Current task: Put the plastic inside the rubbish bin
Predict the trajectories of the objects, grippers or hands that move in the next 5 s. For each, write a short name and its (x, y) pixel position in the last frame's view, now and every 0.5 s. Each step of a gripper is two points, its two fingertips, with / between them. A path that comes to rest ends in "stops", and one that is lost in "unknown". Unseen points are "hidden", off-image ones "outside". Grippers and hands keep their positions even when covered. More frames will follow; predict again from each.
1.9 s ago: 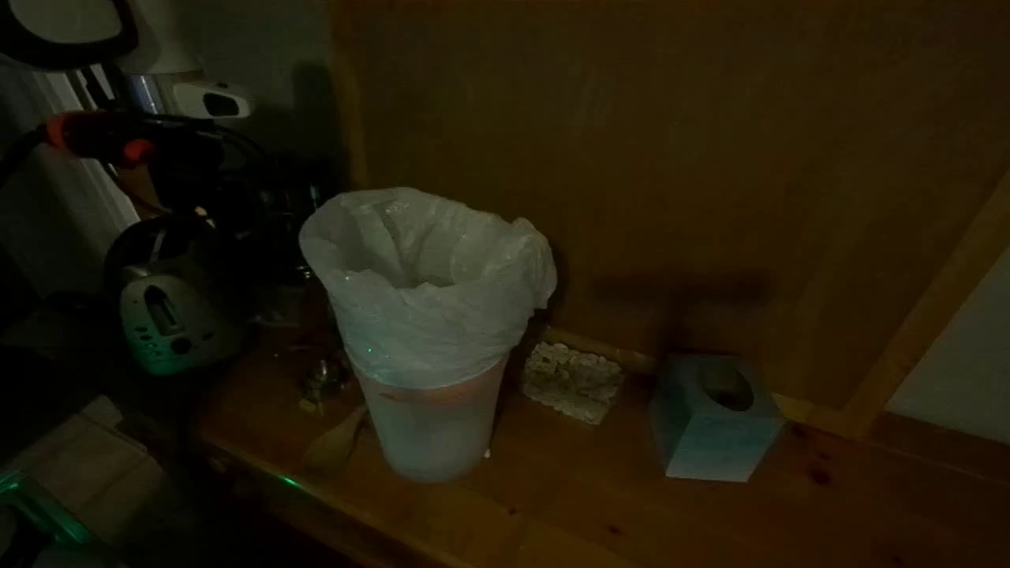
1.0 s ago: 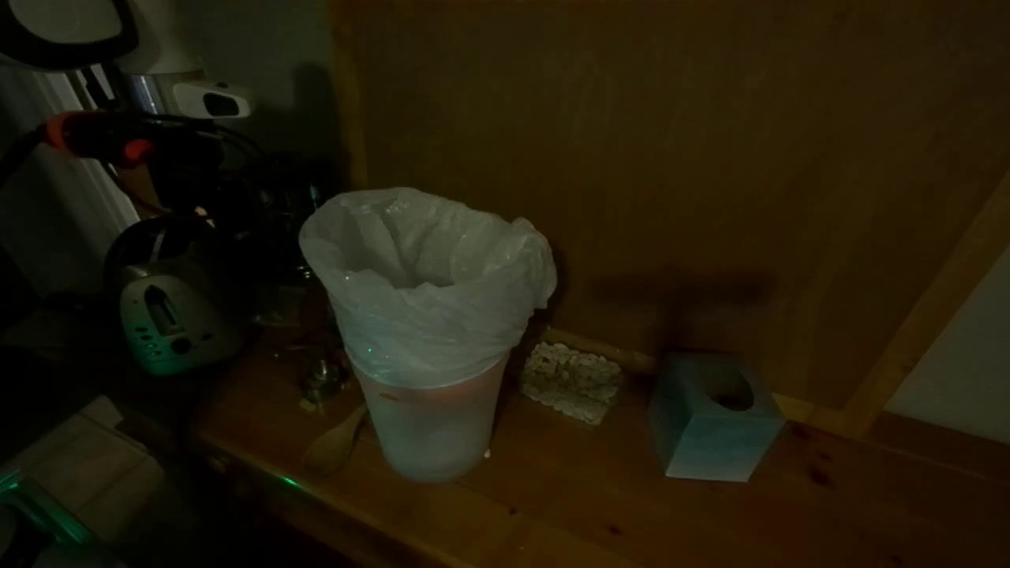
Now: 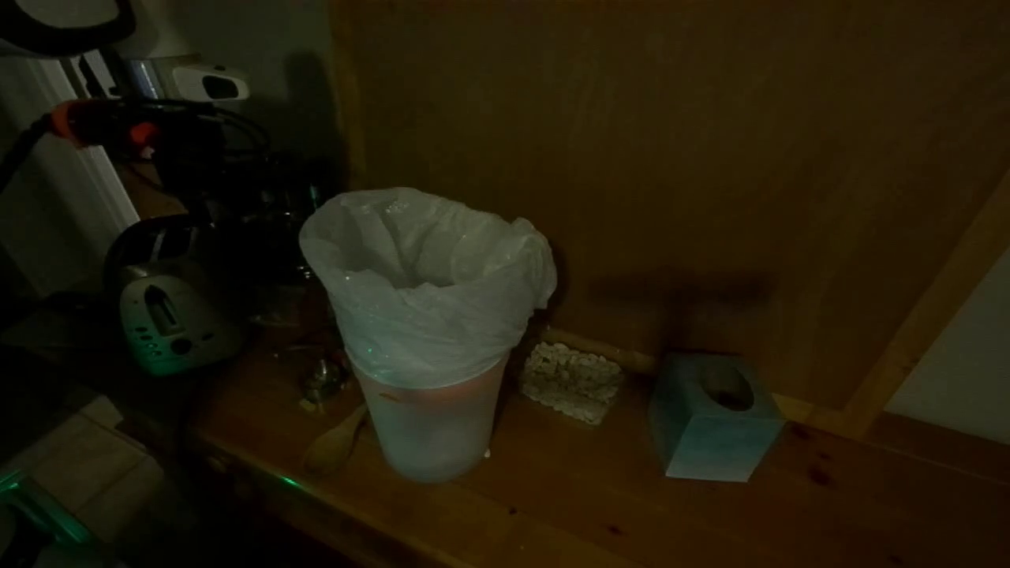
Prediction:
gripper: (250, 235)/(207, 223) (281, 193)/(237, 187) (287, 204)/(246, 197) (300, 238)/(261, 227) (298, 262)/(253, 247) (291, 280)/(242, 265) (292, 289)/(244, 274) (298, 300)/(251, 286) (293, 309)/(262, 300) (305, 308)/(260, 294) (293, 312)/(269, 305)

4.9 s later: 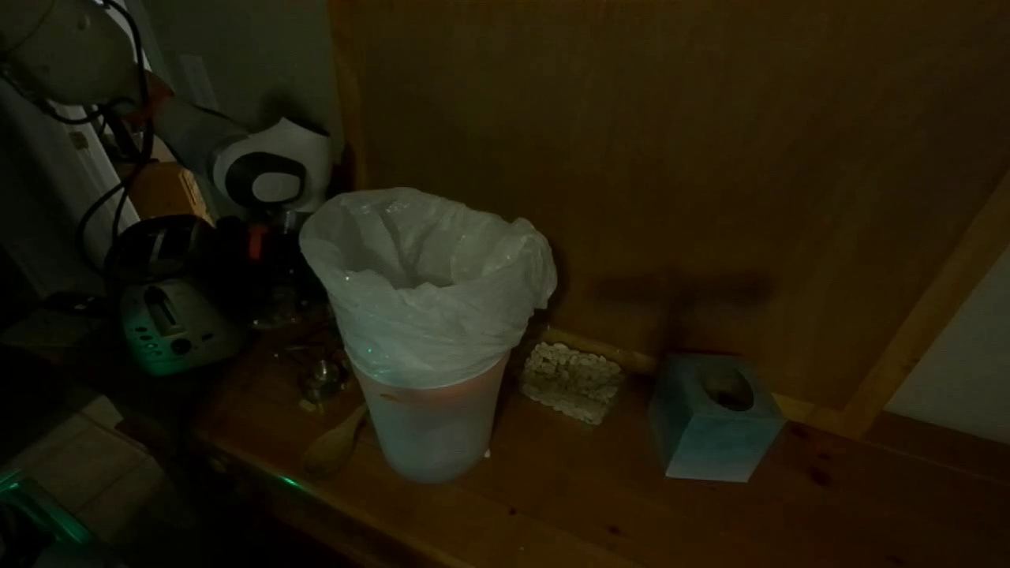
clear plastic bag: (284, 306) (289, 299) (294, 279) (299, 233) (294, 216) (301, 177) (318, 112) (340, 81) (355, 107) stops
gripper: (296, 311)/(266, 302) (290, 307)/(284, 305) (304, 271)/(304, 270) (297, 217)/(297, 217) (297, 213)/(297, 213) (307, 176)/(306, 176) (342, 91)/(341, 91) (353, 73)/(353, 74) (373, 100)/(372, 100) (357, 114)/(357, 114) (357, 113)/(357, 113)

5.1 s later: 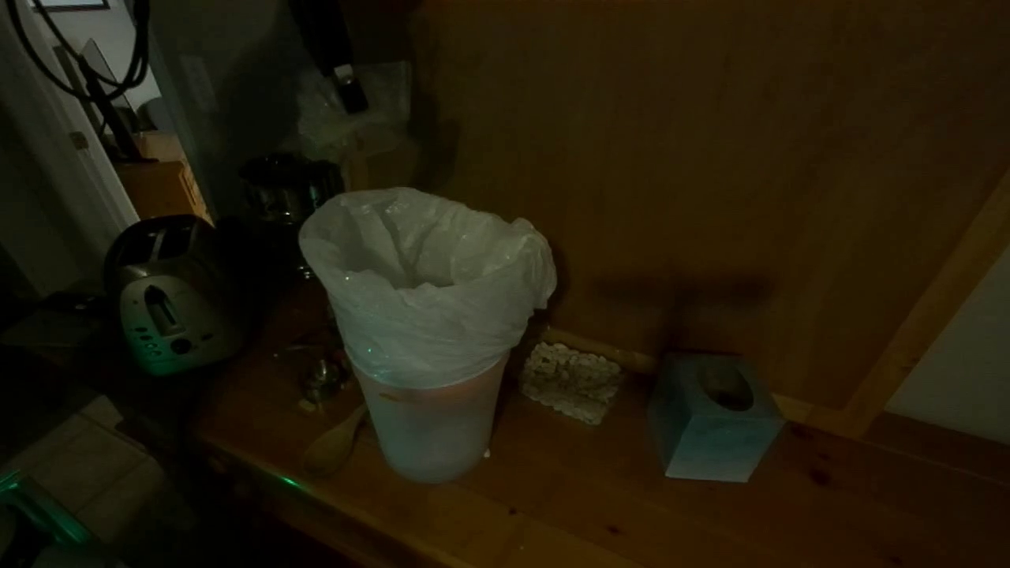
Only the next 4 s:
clear plastic bag: (355, 110) (366, 115) (378, 120) (390, 126) (418, 143) (434, 155) hidden hidden hidden
gripper: (358, 112)/(358, 112) (362, 106)/(362, 106) (362, 106)/(362, 106) (395, 125)/(394, 126) (421, 140)/(421, 140) (442, 153)/(440, 156) (449, 142)/(438, 161) (449, 115)/(433, 149) (428, 48)/(400, 79)

